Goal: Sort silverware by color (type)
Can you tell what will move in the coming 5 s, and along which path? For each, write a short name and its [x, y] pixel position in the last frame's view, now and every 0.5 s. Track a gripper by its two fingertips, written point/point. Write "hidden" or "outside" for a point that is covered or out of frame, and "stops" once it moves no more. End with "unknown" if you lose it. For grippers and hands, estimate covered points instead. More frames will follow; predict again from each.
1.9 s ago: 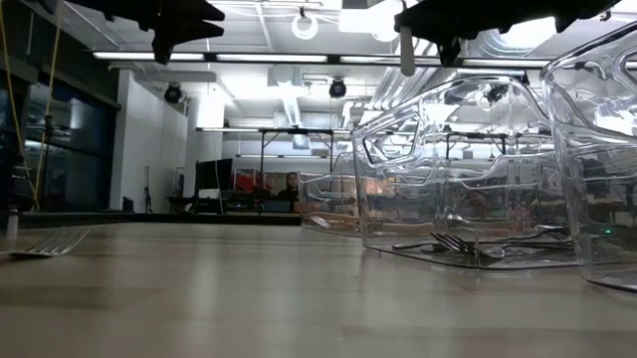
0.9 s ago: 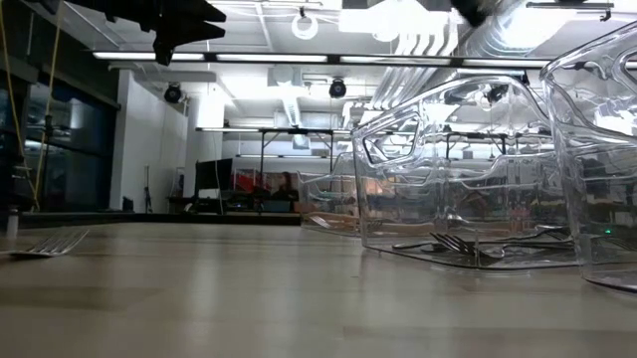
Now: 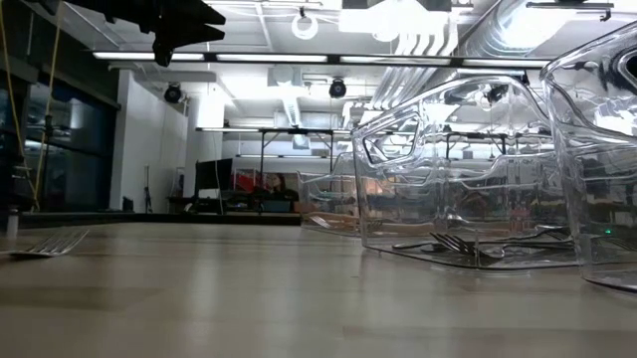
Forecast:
robot's right gripper: outside outside outside outside outside [412, 12]/[412, 26] outside/[369, 5] stops

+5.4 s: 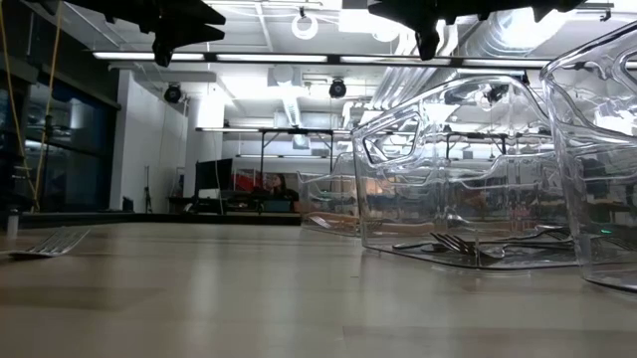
wooden-handled fork: [30, 250] [30, 250] [30, 250] [30, 250] [30, 250] [30, 250] [30, 250] [30, 250] [30, 250] [24, 250] [13, 240]
robot's left gripper: [224, 36]/[225, 24] [224, 36]/[225, 24] [224, 38]/[225, 23] [213, 6]/outside outside [67, 158]/[41, 134] [89, 209]/[64, 195] [86, 235]/[59, 222] [88, 255]/[59, 242] [70, 261]/[56, 255] [37, 258]/[36, 257]
robot's right gripper: outside/[369, 8] outside/[369, 8] outside/[369, 8] [371, 5]/[370, 15] [372, 12]/[371, 21] [374, 22]/[373, 31] [374, 26]/[374, 35] [374, 30]/[374, 39] stops

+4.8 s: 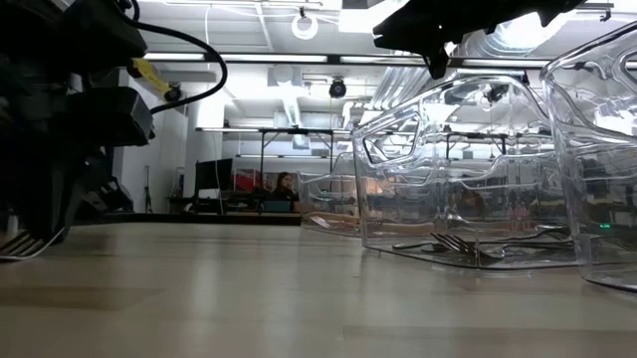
wooden-handled fork: [14, 252] [12, 223] [112, 149] [212, 75] [293, 16] [296, 21] [301, 22] [306, 23] [311, 25] [311, 31] [355, 69]
robot's left gripper: [42, 258]/[41, 258] [47, 220]/[47, 220] [196, 63]/[196, 63] outside [235, 1]/[235, 1] [239, 8]/[239, 8] [241, 9]/[241, 9] [255, 13]/[255, 13] [254, 13]/[254, 13] [247, 24]/[248, 15] [193, 20]/[192, 1]
robot's right gripper: [374, 34]/[375, 42] [374, 34]/[375, 42] [370, 14]/[370, 23] outside/[368, 0] outside/[359, 26] [339, 6]/[345, 39] [340, 22]/[347, 47] [340, 23]/[344, 42] [341, 29]/[342, 33] [342, 30]/[343, 34] [383, 63]/[384, 66]

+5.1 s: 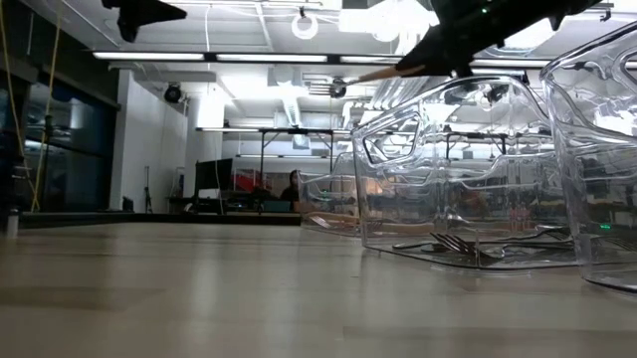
wooden-handled fork: [366, 78] [382, 138] [358, 182] [350, 218] stops
robot's left gripper: [187, 17]/outside [182, 20]/[183, 4] [182, 21]/[183, 5] [182, 21]/[183, 5] [181, 22]/[183, 6] [187, 1]/outside outside outside outside outside [163, 40]/[163, 40]
robot's right gripper: [394, 69]/[396, 71] [403, 118]/[406, 120] [377, 152]/[380, 153] [372, 158]/[381, 160] [377, 134]/[389, 138] [379, 68]/[387, 80] [368, 23]/[371, 39] [367, 14]/[369, 31] [367, 14]/[369, 31] [366, 13]/[369, 31] [397, 10]/[396, 30]

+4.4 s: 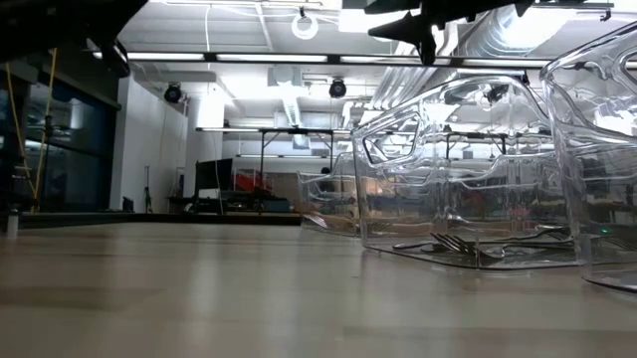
robot's left gripper: outside [161, 30]/[161, 30] [164, 46]/[164, 46] stops
robot's right gripper: [366, 14]/[369, 31] [385, 12]/[385, 32] outside/[458, 0] outside outside outside [500, 12]/[500, 12] [500, 47]/[500, 47] [509, 92]/[509, 92] [508, 95]/[508, 95] [509, 79]/[509, 79]

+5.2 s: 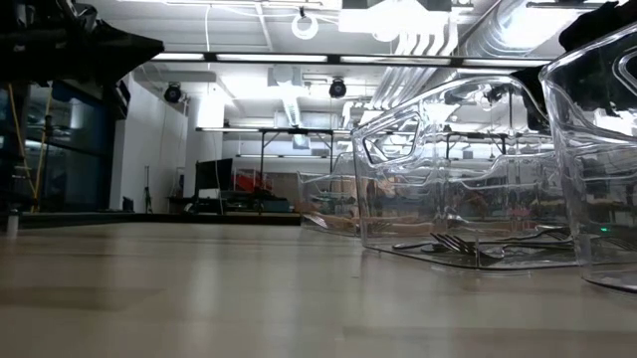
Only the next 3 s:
robot's left gripper: [164, 49]/[164, 49] [164, 53]/[164, 53] [150, 69]/[150, 69] stops

